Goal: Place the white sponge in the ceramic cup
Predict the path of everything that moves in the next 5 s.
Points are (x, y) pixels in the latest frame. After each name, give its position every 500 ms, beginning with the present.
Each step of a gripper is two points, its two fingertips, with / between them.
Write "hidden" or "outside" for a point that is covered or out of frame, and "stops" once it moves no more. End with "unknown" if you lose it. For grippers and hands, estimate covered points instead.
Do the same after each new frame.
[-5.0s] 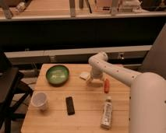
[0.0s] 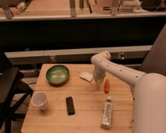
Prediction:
robot's right gripper: (101, 85)/(96, 86) (101, 85)/(96, 86) (101, 85)/(96, 86) (103, 81)/(91, 84) (102, 76)/(88, 81) (97, 74)/(84, 81) (94, 73)/(83, 80) (95, 74)/(84, 81) (96, 76)/(85, 83) (96, 77)/(85, 84) (97, 77)/(86, 84)

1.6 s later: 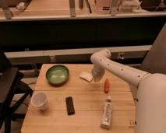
robot's right gripper: (103, 80)/(89, 84) (101, 76)/(87, 81) (96, 74)/(84, 81) (93, 72)/(82, 80) (95, 76)/(84, 83) (96, 76)/(85, 83) (97, 78)/(85, 85) (97, 77)/(86, 84) (99, 80)/(87, 86) (99, 79)/(87, 86) (97, 75)/(86, 82)

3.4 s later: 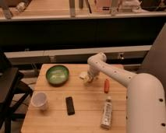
robot's right gripper: (97, 77)/(86, 84) (98, 80)/(87, 86) (98, 79)/(87, 85) (98, 75)/(86, 82) (95, 74)/(84, 82) (91, 75)/(82, 84) (89, 77)/(84, 82) (88, 79)/(87, 79) (88, 78)/(87, 79) (88, 77)/(87, 78) (87, 77)/(86, 78)

